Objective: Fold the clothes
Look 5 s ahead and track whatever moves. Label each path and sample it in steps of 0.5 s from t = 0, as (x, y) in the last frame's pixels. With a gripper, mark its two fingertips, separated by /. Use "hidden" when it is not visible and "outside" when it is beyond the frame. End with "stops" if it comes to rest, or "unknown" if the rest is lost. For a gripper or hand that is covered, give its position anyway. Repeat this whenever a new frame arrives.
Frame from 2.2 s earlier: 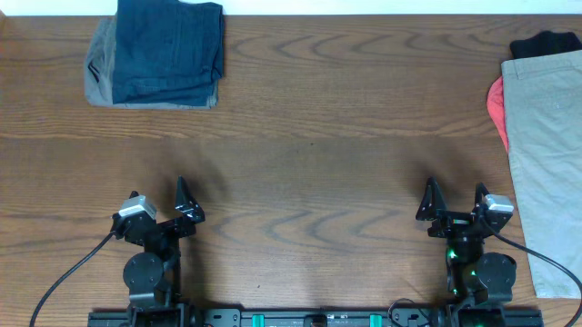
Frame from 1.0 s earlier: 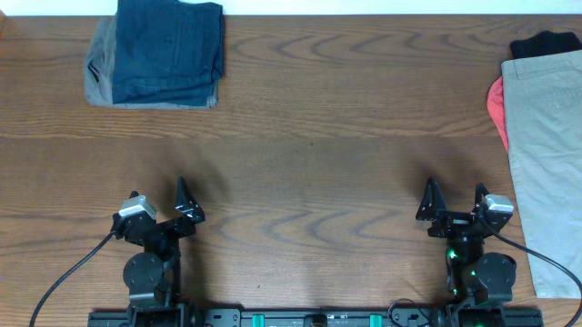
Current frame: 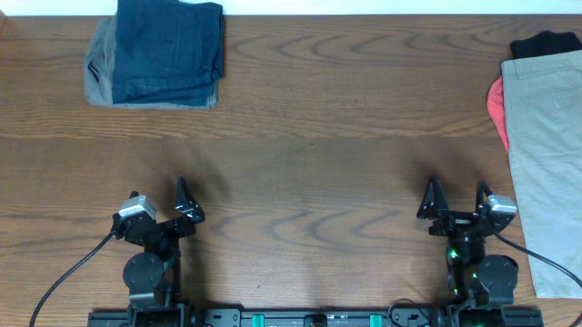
robot's right gripper: (433, 176)/(477, 181) (417, 182)/(441, 173) (434, 153)/(475, 140) (446, 65)/(501, 70) (487, 67)/(539, 67) (508, 93)/(555, 87) (507, 106)/(552, 101) (503, 110)/(546, 106) (507, 112)/(548, 110) (518, 113)/(534, 112) (525, 114)/(525, 114)

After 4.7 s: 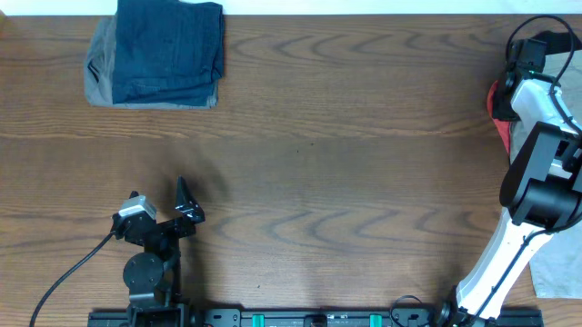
robot's right gripper: (524, 113)/(527, 113) (528, 114)/(528, 114) (551, 83)/(551, 83) (511, 100)/(536, 106) (499, 107)/(535, 115) (499, 106)/(532, 114) (510, 100)/(547, 106) (507, 111)/(544, 115) (524, 116)/(560, 120) (520, 119)/(557, 123) (514, 115)/(551, 120)

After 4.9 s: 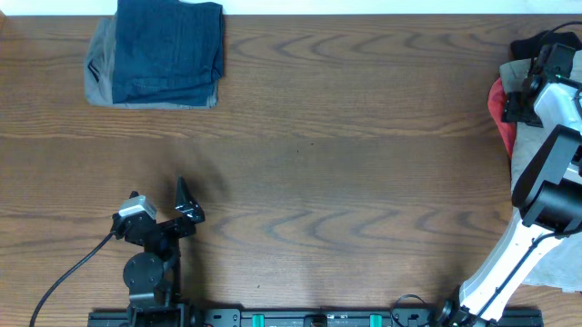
khaki shorts: (553, 173) (554, 173) (555, 173) (556, 173) (558, 173) (559, 171) (552, 162) (531, 145) (441, 130) (351, 147) (327, 184)
robot's right gripper: (516, 115)/(553, 120) (514, 115)/(550, 120) (530, 117)/(547, 120) (549, 112)/(549, 112) (555, 109)/(556, 110) (555, 108)/(560, 109) (572, 100)/(573, 100) (579, 67)/(579, 67) (412, 35)/(412, 35) (259, 135)/(259, 134) (244, 164)/(247, 162)

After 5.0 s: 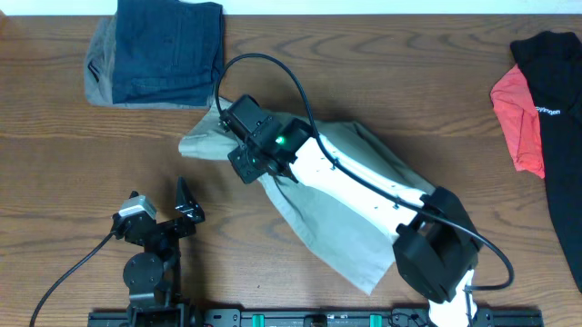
khaki shorts: (327, 184) (316, 194) (316, 194) (316, 194) (316, 194) (318, 193) (323, 192) (350, 186) (356, 184) stops
robot's right gripper: (244, 164)/(247, 162) (249, 168)/(288, 149) (350, 156)/(397, 152) (395, 177)/(430, 181) (401, 194)/(426, 199) (410, 192)/(418, 194) (419, 189)/(419, 189) (454, 170)/(454, 170) (459, 133)/(489, 146) (473, 166)/(501, 181) (469, 175)/(489, 186)

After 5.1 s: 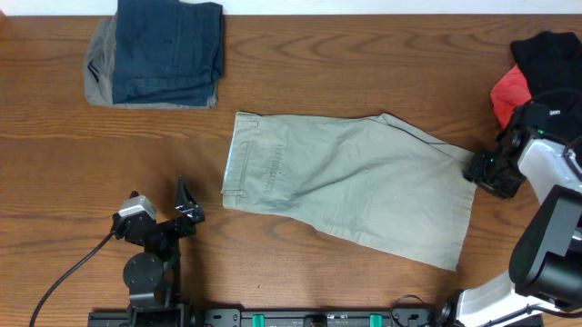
khaki shorts: (359, 183) (359, 183) (361, 181) (366, 178) (367, 175) (373, 171) (372, 172) (372, 173) (372, 173) (372, 174) (379, 177)
robot's right gripper: (469, 178)/(485, 188) (475, 182)/(475, 182) (477, 179)/(477, 179) (495, 157)/(495, 157) (497, 147)/(497, 147) (505, 138)/(505, 138) (482, 135)/(521, 155) (461, 136)/(498, 158) (429, 183)/(439, 189) (438, 205)/(444, 209) (464, 214)/(467, 217)

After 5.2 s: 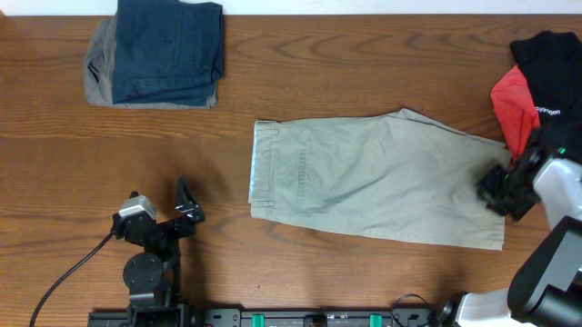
khaki shorts: (384, 179) (384, 179) (384, 179) (384, 179) (384, 179) (384, 179) (384, 179) (384, 179) (384, 179) (383, 179) (370, 181)
robot's left gripper: (140, 191)/(182, 179) (140, 191)/(182, 179) (140, 191)/(182, 179) (190, 182)/(222, 187) (195, 169)/(234, 189) (221, 158)/(262, 171) (259, 168)/(294, 181) (288, 188)/(289, 188) (286, 188)/(287, 188) (280, 188)/(280, 188) (253, 188)/(254, 188)
robot's right gripper: (483, 196)/(489, 202) (488, 132)/(522, 164) stops

